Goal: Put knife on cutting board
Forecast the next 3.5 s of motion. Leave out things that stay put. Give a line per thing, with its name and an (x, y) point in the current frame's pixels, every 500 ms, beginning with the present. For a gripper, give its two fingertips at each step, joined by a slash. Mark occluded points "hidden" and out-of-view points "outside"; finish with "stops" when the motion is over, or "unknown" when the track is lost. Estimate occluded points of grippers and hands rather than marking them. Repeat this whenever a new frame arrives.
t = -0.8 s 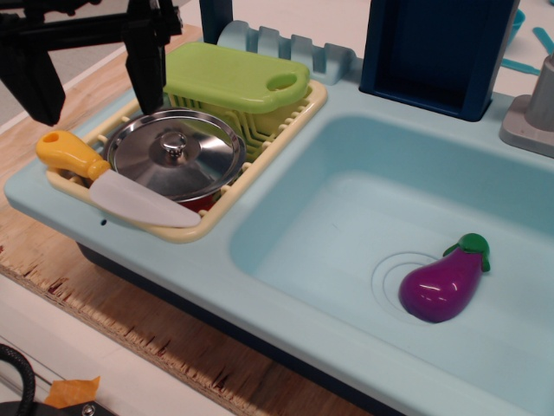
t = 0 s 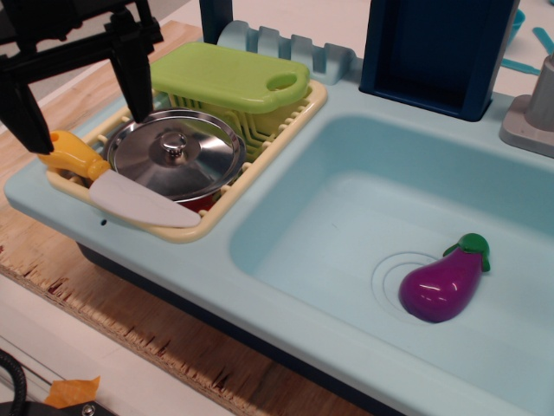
toy knife with yellow handle: (114, 185) (112, 188) (110, 192) (117, 172) (131, 135) (145, 99) (190, 69) (240, 53)
black robot gripper: (42, 153)/(142, 120) (44, 166)/(125, 137) (46, 179)/(107, 155) (60, 161)/(110, 138) (83, 122)/(126, 98) (105, 84)/(142, 58) (154, 58)/(186, 32) (204, 43)/(235, 19)

